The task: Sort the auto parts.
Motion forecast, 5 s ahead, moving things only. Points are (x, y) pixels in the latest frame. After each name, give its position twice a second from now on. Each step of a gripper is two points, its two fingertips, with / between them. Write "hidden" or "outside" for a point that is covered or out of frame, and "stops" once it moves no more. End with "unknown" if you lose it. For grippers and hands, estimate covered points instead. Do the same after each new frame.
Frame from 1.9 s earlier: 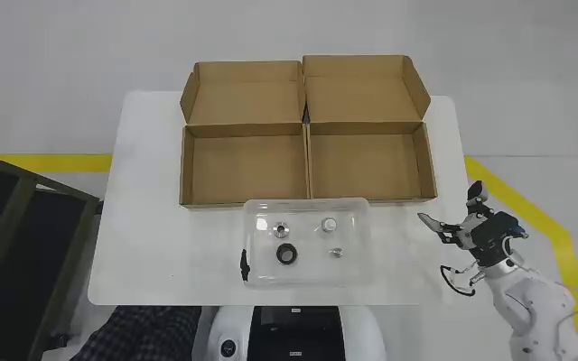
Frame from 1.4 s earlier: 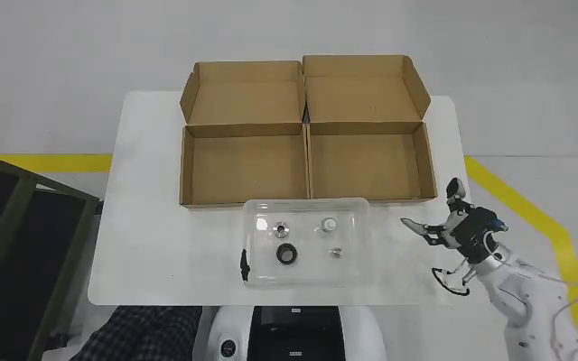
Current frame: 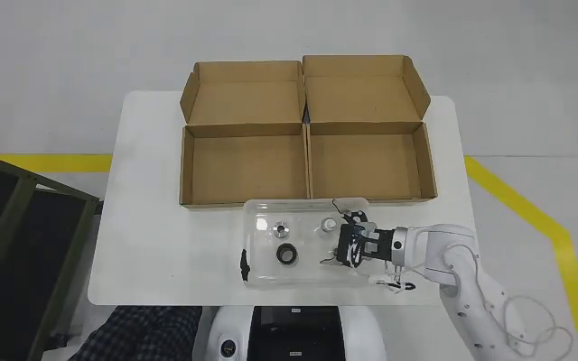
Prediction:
white spray bottle: (328, 226) (328, 226) (328, 226) (325, 232) (318, 228) (349, 198) (377, 183) (381, 181) (368, 171) (351, 159) (338, 156)
robot's right gripper: (321, 265)/(331, 204) (320, 261)/(329, 204) (320, 247)/(326, 211) (320, 237)/(323, 220) (311, 238)/(314, 217) (341, 208)/(346, 186) (380, 187)/(383, 167) (383, 186)/(387, 166) (365, 178)/(371, 161) (346, 157)/(357, 146) (330, 155)/(340, 145)

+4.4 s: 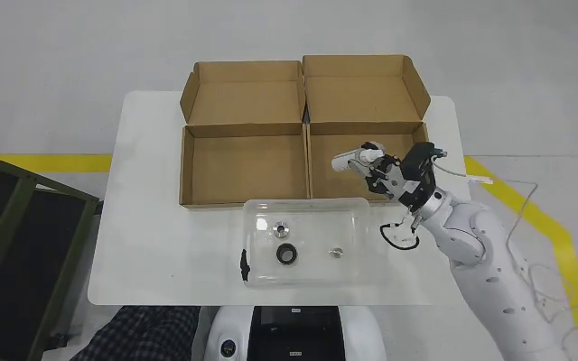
white spray bottle: (354, 160) (340, 156) (331, 155) stops
robot's right gripper: (349, 160)/(360, 148) (333, 155)/(344, 145) (324, 153)/(335, 143) (313, 166)/(347, 136) (322, 190)/(356, 142) (321, 257)/(333, 193) (330, 272)/(335, 209) (339, 273)/(343, 214) (338, 268)/(339, 223) (337, 265)/(336, 235) (334, 256)/(333, 249)

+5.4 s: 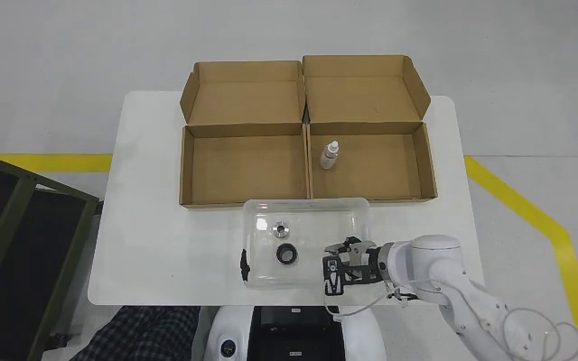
small silver-capped part: (335, 254) (324, 244) (326, 225) (344, 206) (361, 191) (359, 184) (356, 168) (356, 159) (352, 160) (351, 163) (351, 165)
robot's right gripper: (330, 259)/(329, 251) (319, 248)/(319, 240) (321, 228)/(322, 219) (348, 202)/(350, 192) (362, 191)/(364, 181) (354, 186)/(357, 177) (351, 167)/(355, 160) (350, 157)/(355, 151) (347, 156)/(352, 151) (345, 160)/(350, 156) (340, 166)/(351, 156)

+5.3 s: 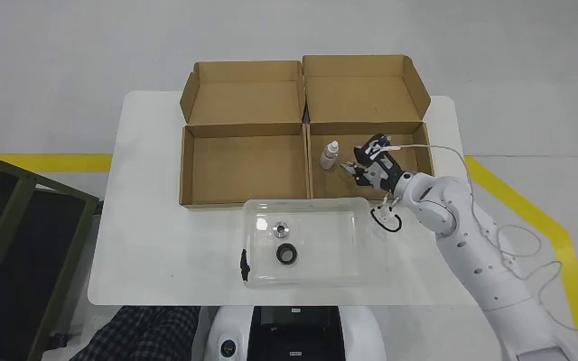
black-rimmed hollow cylinder: (286, 254) (286, 254) (286, 254) (286, 254) (286, 254) (286, 254) (285, 254) (282, 255) (285, 252) (294, 241) (303, 225)
robot's right gripper: (340, 167)/(354, 152) (342, 175)/(359, 154) (320, 218)/(332, 188) (299, 252)/(304, 220) (294, 272)/(294, 236) (290, 272)/(288, 236) (285, 276)/(282, 236) (280, 269)/(278, 242) (283, 268)/(281, 240) (289, 259)/(288, 229) (295, 243)/(296, 211)

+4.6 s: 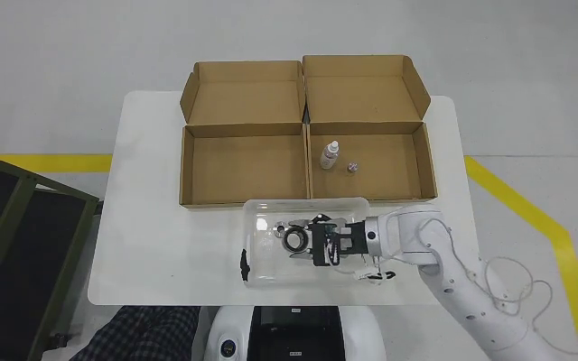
black-rimmed hollow cylinder: (295, 239) (304, 222) (321, 200) (335, 180) (334, 179) (316, 172) (297, 165) (285, 166) (286, 169) (286, 173) (285, 177)
robot's right gripper: (290, 256)/(290, 225) (298, 239)/(299, 206) (312, 217)/(317, 183) (325, 197)/(332, 164) (324, 195)/(331, 163) (304, 193)/(311, 163) (287, 180)/(297, 154) (278, 179)/(288, 156) (279, 179)/(289, 158) (280, 181)/(290, 159) (280, 186)/(288, 164)

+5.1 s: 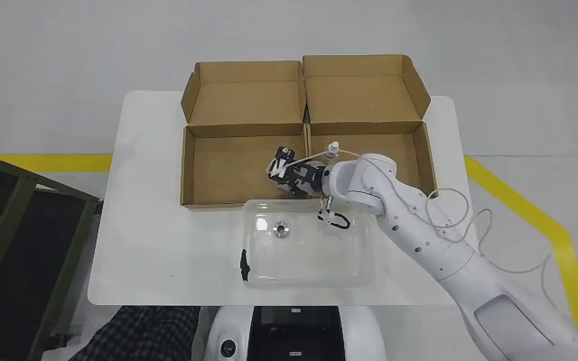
robot's right gripper: (279, 186)/(288, 164) (279, 188)/(287, 165) (277, 189)/(288, 157) (268, 196)/(278, 157) (267, 242)/(272, 195) (276, 253)/(279, 210) (280, 246)/(283, 211) (278, 243)/(280, 215) (276, 240)/(277, 224) (273, 239)/(273, 221) (275, 232)/(277, 213)

